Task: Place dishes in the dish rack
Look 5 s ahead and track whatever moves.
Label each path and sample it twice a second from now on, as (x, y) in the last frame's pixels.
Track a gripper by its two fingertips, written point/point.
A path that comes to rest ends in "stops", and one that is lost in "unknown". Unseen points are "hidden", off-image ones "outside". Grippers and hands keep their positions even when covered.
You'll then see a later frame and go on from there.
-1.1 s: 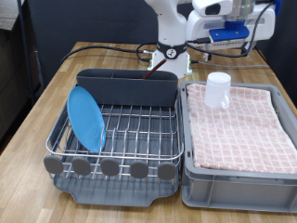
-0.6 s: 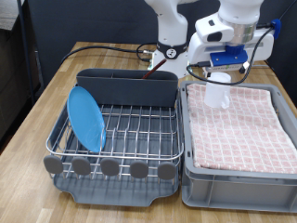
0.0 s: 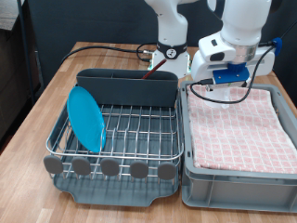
white mug: (218, 91) (218, 91) (218, 91) (218, 91) (216, 87) (213, 83) (209, 80) (201, 82) (192, 85) (179, 104) (171, 125)
gripper: (211, 89)/(240, 86) (215, 96)/(243, 92) (212, 101)/(239, 98) (214, 103)/(234, 100) (221, 102)/(225, 102) (220, 98)/(223, 98) (211, 86)/(214, 86) (204, 82)/(207, 82) (198, 91)/(201, 92) (184, 110)/(187, 111) (173, 134)/(177, 134)

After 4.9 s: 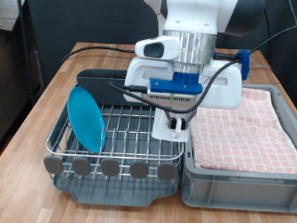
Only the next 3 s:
white mug: (171, 122) (171, 137) (173, 153) (173, 157) (167, 168) (166, 181) (168, 184)
gripper: (174, 129)/(178, 129) (173, 145)/(177, 145) (174, 162)/(178, 162) (174, 165)/(178, 165) (168, 176)/(172, 176) (168, 181)/(171, 181) (165, 171)/(192, 167)

